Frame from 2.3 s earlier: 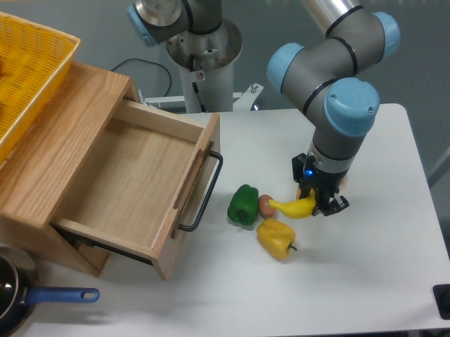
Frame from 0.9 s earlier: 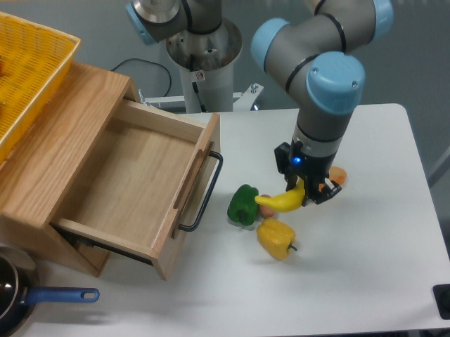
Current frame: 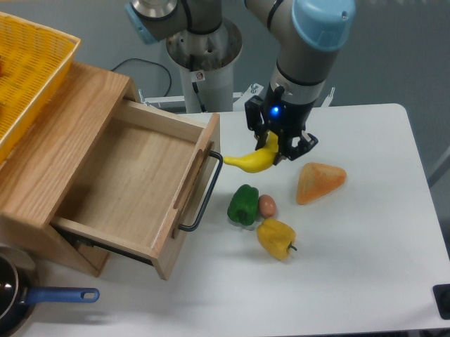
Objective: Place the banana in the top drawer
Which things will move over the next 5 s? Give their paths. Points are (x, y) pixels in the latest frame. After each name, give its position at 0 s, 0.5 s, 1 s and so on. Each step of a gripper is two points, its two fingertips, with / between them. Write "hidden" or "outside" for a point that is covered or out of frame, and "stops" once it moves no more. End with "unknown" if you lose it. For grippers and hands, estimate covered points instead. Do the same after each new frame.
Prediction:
yellow banana: (259, 159) (243, 144) (219, 143) (194, 145) (169, 151) (152, 157) (143, 164) (134, 172) (131, 177) (131, 181) (137, 182)
gripper: (271, 160)/(259, 151) (259, 145)/(246, 136) (232, 143)/(218, 134) (208, 146)/(194, 137) (186, 153)/(172, 144) (167, 158)/(154, 148) (161, 163)/(148, 153) (148, 175)/(135, 166) (144, 181)/(131, 171) (144, 187)/(132, 177) (150, 187)/(138, 178)

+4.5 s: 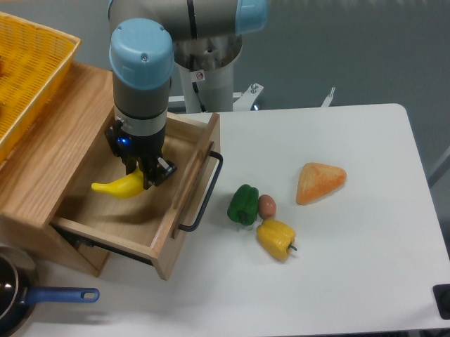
gripper: (144, 187)/(132, 177) (150, 187)/(138, 178) (149, 189)/(136, 180) (146, 189)/(133, 179) (142, 189)/(129, 179) (142, 190)/(129, 180) (140, 190)/(127, 180) (140, 191)/(127, 180) (140, 192)/(127, 182) stops

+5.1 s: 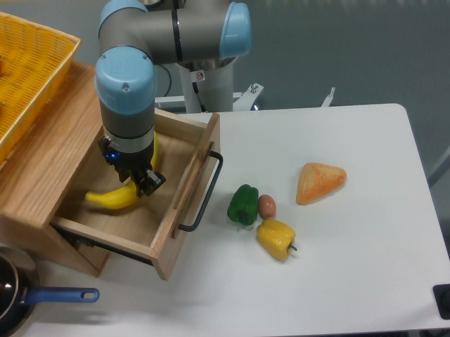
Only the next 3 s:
gripper: (141, 196)/(125, 182) (142, 196)/(123, 180) (158, 196)/(125, 169) (167, 190)/(133, 164) (187, 181)/(156, 152) (206, 160)/(175, 131) (232, 138)/(202, 110)

